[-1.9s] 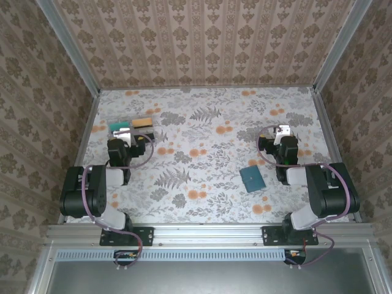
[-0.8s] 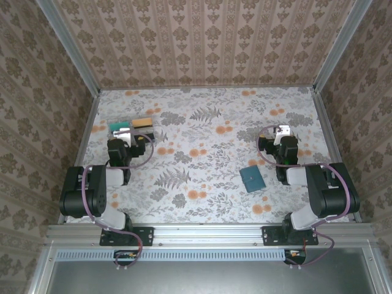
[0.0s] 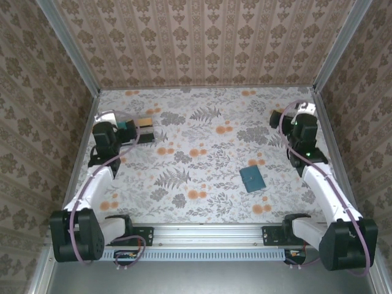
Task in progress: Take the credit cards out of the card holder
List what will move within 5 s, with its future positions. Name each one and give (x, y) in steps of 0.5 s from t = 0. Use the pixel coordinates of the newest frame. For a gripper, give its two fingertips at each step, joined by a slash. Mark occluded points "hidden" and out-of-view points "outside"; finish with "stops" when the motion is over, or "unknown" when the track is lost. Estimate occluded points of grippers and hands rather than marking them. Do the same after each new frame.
teal card holder: (252, 178) (252, 178) (252, 178) (232, 178) (211, 178) (205, 177) (205, 173) (206, 173) (205, 173) (202, 172) (201, 171)
robot's left gripper: (105, 127)/(128, 122) (115, 137)/(135, 129) (120, 138)/(139, 131) (122, 142)/(141, 134) (130, 144)/(149, 137) (132, 144)/(150, 137) (148, 143)/(165, 138) (183, 154)/(193, 152) (192, 167)/(199, 165) (193, 171)/(200, 169) (189, 171)/(196, 169)
robot's right gripper: (278, 113)/(301, 119) (263, 138)/(284, 147) (245, 168)/(265, 175) (223, 168)/(242, 171) (198, 170)/(218, 168) (205, 187)/(225, 179) (220, 174)/(241, 172) (215, 168)/(229, 172) (211, 170)/(217, 173) (207, 168)/(212, 170) (205, 167)/(211, 169)

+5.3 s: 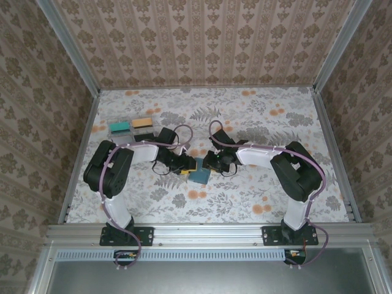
teal card holder: (200, 171) (203, 168) (202, 167) (202, 167) (202, 167) (200, 168) (195, 167) (184, 164) (189, 163) (196, 163) (199, 163)
robot's left gripper: (192, 172)/(197, 170) (195, 168)/(196, 168) (196, 167)/(196, 167) (196, 167)/(196, 167) (195, 167)/(195, 167) (182, 161)/(193, 158) (157, 160)/(175, 153) (149, 162)/(166, 154) (153, 164)/(169, 156) (175, 164)/(189, 159) (182, 162)/(191, 157)
robot's right gripper: (205, 167)/(210, 169) (207, 166)/(216, 169) (201, 167)/(210, 169) (203, 166)/(208, 167) (216, 167)/(219, 168) (214, 168)/(219, 169) (209, 163)/(211, 163) (189, 155)/(190, 155) (204, 157)/(205, 157) (220, 159)/(222, 160) (221, 162)/(222, 162)

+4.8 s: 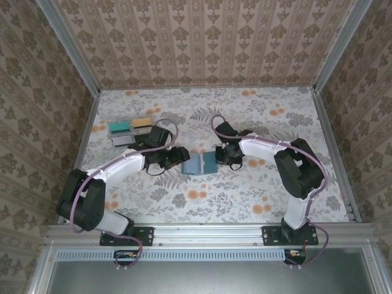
robot's left gripper: (178, 163)/(188, 158) (183, 161)/(193, 157) (184, 161)/(193, 157) (185, 163)/(193, 159) (190, 162)/(196, 159) (196, 158)/(202, 155) (195, 159)/(202, 156) (194, 159)/(199, 157) (194, 161)/(197, 160) stops
robot's right gripper: (221, 162)/(222, 162) (221, 163)/(222, 163) (220, 161)/(222, 161) (221, 163)/(222, 163) (222, 164)/(224, 164) (218, 164)/(220, 164) (217, 159)/(220, 160) (214, 151)/(223, 152) (206, 163)/(211, 163) stops

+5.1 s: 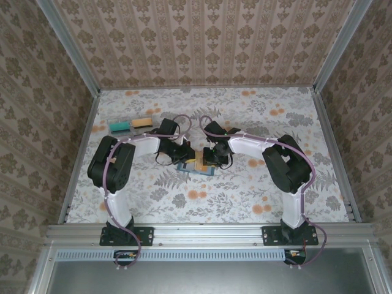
orange credit card: (201, 162) (199, 150) (196, 138) (195, 129) (196, 122) (190, 118) (175, 115) (156, 116) (147, 121) (142, 121) (144, 120)
robot's left gripper: (196, 159)/(196, 159) (184, 152)/(184, 152) (184, 139)/(184, 139) (189, 128)/(189, 128) (190, 128)/(192, 124) (192, 122)/(192, 122) (166, 119)/(166, 119) (150, 118)/(150, 118) (139, 125)/(139, 125) (135, 121)/(135, 121) (138, 120)/(138, 120)
robot's right gripper: (206, 165)/(210, 165) (206, 163)/(211, 164) (198, 137)/(207, 142) (194, 121)/(197, 125) (196, 116)/(197, 116) (199, 111)/(199, 112) (202, 120)/(213, 130) (207, 135)/(222, 142) stops

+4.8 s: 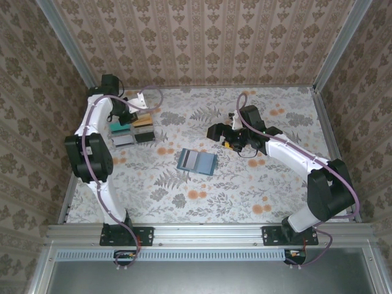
orange credit card: (142, 119) (146, 121) (153, 119) (153, 118) (152, 118) (152, 118) (151, 118) hidden hidden (151, 118) (151, 118)
clear card organizer tray: (132, 130) (135, 130) (141, 129) stops
robot's left gripper: (136, 119)/(136, 119) (141, 121)/(141, 121) (148, 121)/(148, 121) (147, 119)/(147, 119) (148, 116)/(148, 120) (145, 104)/(148, 110) (136, 95)/(148, 100) (155, 134)/(166, 132) (178, 153)/(184, 152) (182, 161)/(184, 160) (183, 160)/(185, 160)
robot's right gripper: (207, 136)/(222, 144) (208, 136)/(223, 143) (208, 136)/(223, 143) (208, 135)/(223, 143) (208, 135)/(223, 143) (204, 139)/(221, 145) (193, 160)/(206, 163) (201, 167)/(212, 170) (204, 166)/(213, 169) (206, 166)/(210, 167) (202, 163)/(204, 164)

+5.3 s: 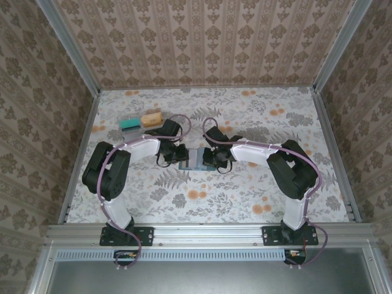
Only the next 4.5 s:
robot's right gripper: (206, 163)/(208, 164) (200, 155)/(209, 156) (195, 157)/(200, 158) (197, 159)/(200, 159) (196, 158)/(199, 159) (197, 157)/(197, 157) (200, 156)/(200, 156) (201, 159)/(203, 160) stops

